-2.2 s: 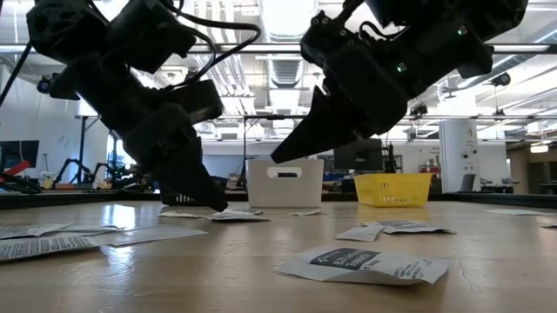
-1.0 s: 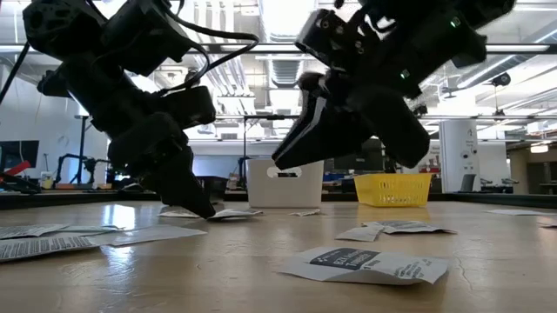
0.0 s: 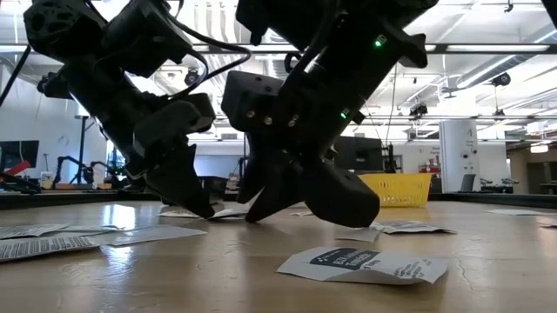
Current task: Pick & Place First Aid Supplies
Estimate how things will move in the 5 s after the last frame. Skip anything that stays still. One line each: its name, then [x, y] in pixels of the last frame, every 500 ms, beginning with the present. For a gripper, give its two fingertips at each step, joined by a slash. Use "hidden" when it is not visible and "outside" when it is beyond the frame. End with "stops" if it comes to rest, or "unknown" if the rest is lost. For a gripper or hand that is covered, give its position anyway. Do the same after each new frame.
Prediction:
white towelette packet with dark label: [225, 215] [226, 210] [228, 204] [227, 198] [234, 156] [239, 132] [239, 132] [238, 131] [238, 131] [232, 122] [223, 112]
narrow white sachet: [358, 233] [350, 232] [344, 231] stops
robot's left gripper: [203, 222]/[203, 222] [200, 225]/[200, 225] [205, 223]/[205, 223] [214, 189]/[214, 189] [201, 123]/[201, 123] [192, 95]/[192, 95] [195, 93]/[194, 93] [198, 108]/[197, 108] [210, 120]/[209, 121] [218, 111]/[218, 110] [219, 109]/[219, 109]
robot's right gripper: [251, 222]/[243, 205] [251, 213]/[246, 199] [243, 204]/[241, 197] [243, 203]/[243, 202] [249, 154]/[249, 154] [254, 136]/[254, 136] [253, 140]/[253, 140] [249, 136]/[249, 136] [249, 136]/[249, 136] [243, 130]/[243, 130] [236, 119]/[236, 119]

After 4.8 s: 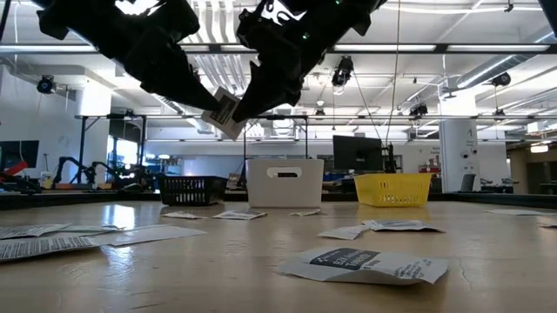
white towelette packet with dark label: [225, 113] [220, 111] [215, 109] [210, 108] [202, 113] [194, 119] [193, 151] [198, 162] hidden hidden hidden
robot's left gripper: [219, 109]/[219, 109] [219, 109]/[219, 109] [217, 112]/[217, 112] [199, 99]/[199, 99] [183, 92]/[183, 92] [187, 109]/[187, 109] [188, 147]/[188, 147] [196, 158]/[196, 158] [192, 160]/[196, 159] [205, 137]/[209, 134] [209, 119]/[208, 115]
robot's right gripper: [236, 119]/[236, 119] [236, 119]/[236, 119] [237, 120]/[239, 121] [280, 105]/[281, 107] [308, 126]/[309, 127] [320, 139]/[321, 140] [322, 138]/[322, 138] [323, 140]/[322, 140] [323, 140]/[323, 141] [327, 140]/[327, 141] [331, 140]/[330, 141]

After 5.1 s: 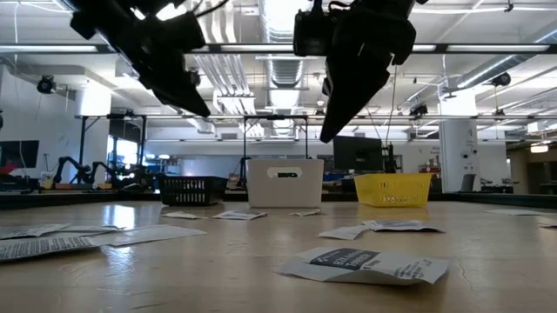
robot's left gripper: [207, 114]/[205, 110] [168, 137]/[163, 132] [167, 158]/[167, 157] [175, 166]/[175, 166] [176, 198]/[176, 198] [174, 211]/[174, 211] [166, 218]/[166, 218] [160, 223]/[160, 223] [158, 224]/[158, 224] [162, 221]/[162, 221] [163, 218]/[163, 218]
robot's right gripper: [326, 139]/[325, 140] [281, 125]/[282, 127] [232, 95]/[233, 98] [195, 132]/[196, 132] [196, 143]/[196, 143] [203, 169]/[203, 169] [203, 196]/[203, 196] [195, 176]/[195, 173] [200, 191]/[194, 180] [203, 200]/[197, 189] [202, 221]/[197, 210]

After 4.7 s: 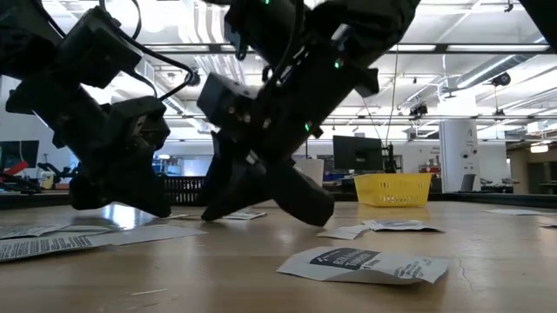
small white ointment sachet: [180, 217] [180, 217] [183, 210] [192, 195] [210, 163] [228, 131] [283, 111] [326, 119] [350, 131] [373, 149] hidden
robot's left gripper: [162, 219]/[162, 219] [165, 215]/[165, 215] [167, 212]/[167, 212] [171, 208]/[171, 208] [184, 161]/[184, 161] [180, 129]/[180, 129] [185, 121]/[185, 121] [189, 122]/[189, 122] stops
robot's right gripper: [205, 220]/[199, 208] [204, 219]/[199, 208] [198, 212]/[195, 202] [196, 208]/[195, 208] [208, 187]/[208, 187] [237, 131]/[237, 131] [294, 106]/[294, 106] [336, 118]/[336, 118] [354, 125]/[354, 125] [381, 144]/[381, 144] [396, 160]/[397, 160]

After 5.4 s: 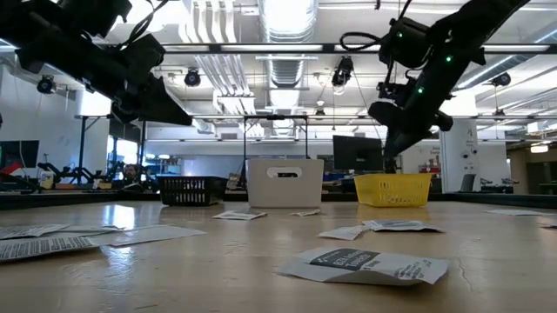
square white wipe packet: [239, 215] [239, 215] [239, 215] [239, 215] [239, 215] [239, 215] [238, 212] [237, 211] [237, 211] [234, 211] [230, 207]
narrow white sachet: [344, 232] [344, 232] [344, 232] [344, 232] [344, 232] [344, 232] [344, 232] [344, 232] [344, 232] [336, 232] [320, 232]
white packet with printed text: [401, 226] [401, 226] [401, 226] [401, 226] [401, 226] [401, 226] [401, 226] [401, 226] [401, 226] [394, 224] [380, 223]
robot's left gripper: [190, 121]/[190, 121] [192, 117]/[192, 117] [197, 106]/[197, 106] [213, 135]/[213, 135] [229, 166]/[229, 166] [234, 195]/[234, 195] [231, 211]/[231, 211] [219, 226]/[219, 226] [217, 229]/[218, 229] [216, 231]/[216, 231] [213, 235]/[213, 235]
robot's right gripper: [385, 155]/[391, 155] [362, 136]/[366, 138] [350, 99]/[351, 101] [317, 132]/[317, 132] [280, 143]/[280, 143] [260, 161]/[260, 161] [243, 200]/[243, 200] [252, 190]/[252, 190] [270, 207]/[259, 195] [252, 222]/[242, 210] [238, 210]/[234, 203]

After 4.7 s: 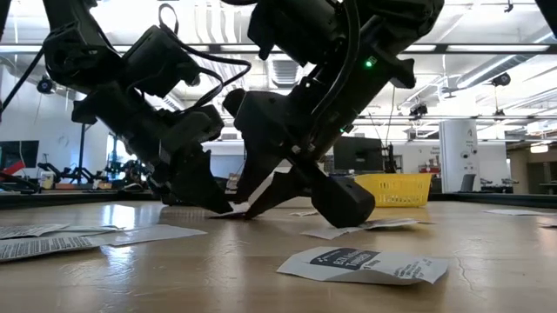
square white wipe packet: [232, 210] [229, 204] [236, 165] [244, 125] [248, 92] [241, 84] [228, 66] [226, 72] [220, 90] [208, 128] [198, 136]
narrow white sachet: [331, 232] [313, 231] [310, 231] [306, 231] stops
white packet with printed text: [390, 223] [373, 223] stops
robot's left gripper: [215, 232]/[215, 232] [218, 221]/[218, 221] [210, 169]/[210, 169] [201, 123]/[201, 123] [200, 121]/[197, 119] [221, 93]/[216, 84] [227, 71]/[221, 61] [223, 70]/[223, 70] [217, 93]/[217, 93] [204, 126]/[204, 126] [195, 133]/[195, 133]
robot's right gripper: [246, 219]/[238, 208] [237, 204]/[237, 202] [234, 187]/[233, 187] [246, 143]/[246, 143] [257, 92]/[257, 92] [248, 86]/[248, 86] [235, 69]/[235, 69] [235, 69]/[235, 69] [241, 80]/[247, 81] [273, 93]/[278, 93] [282, 100]/[285, 100]

